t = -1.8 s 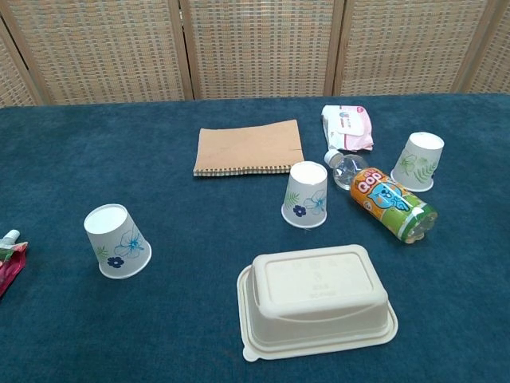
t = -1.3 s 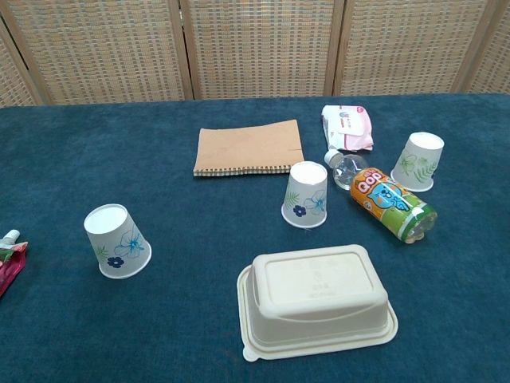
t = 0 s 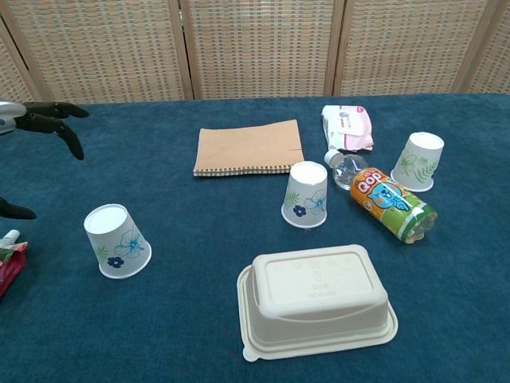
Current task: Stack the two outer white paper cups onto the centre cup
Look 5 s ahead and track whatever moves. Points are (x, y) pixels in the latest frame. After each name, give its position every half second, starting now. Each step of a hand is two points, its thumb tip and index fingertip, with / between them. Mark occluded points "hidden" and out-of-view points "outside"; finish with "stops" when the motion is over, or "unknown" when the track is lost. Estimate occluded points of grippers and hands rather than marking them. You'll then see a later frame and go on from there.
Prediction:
white floral paper cup: (117, 242) (117, 242) (120, 233) (132, 210) (188, 151) (261, 132) (292, 144) (304, 182) (306, 191) stops
left robot hand: (35, 216)/(81, 158) (77, 238)/(121, 185) (96, 236)/(130, 193) (117, 216)/(142, 182) (174, 157)/(195, 121) (247, 137)/(266, 99) (281, 148)/(299, 110) (286, 164)/(317, 101) (178, 136)/(207, 54) outside outside

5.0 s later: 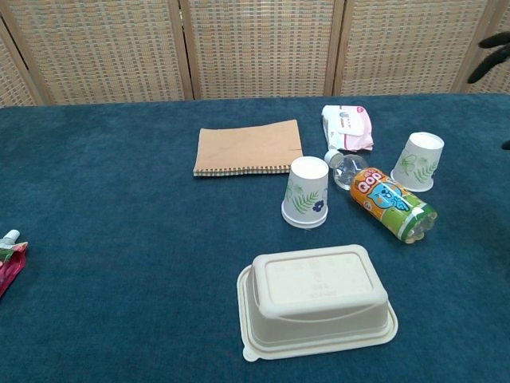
white floral paper cup: (418, 162) (418, 162) (418, 162) (418, 162) (414, 159) (408, 135) (379, 123) (334, 136) (316, 151) (309, 176) (306, 188)
right robot hand: (503, 147)/(469, 81) (422, 142)/(399, 101) (437, 152)/(414, 118) (441, 163)/(422, 132) (427, 161)/(416, 130) (423, 138)/(412, 104) (397, 128)/(385, 85) (354, 142)/(340, 96) (336, 156)/(320, 113) (352, 165)/(325, 112) (440, 119)/(438, 62)

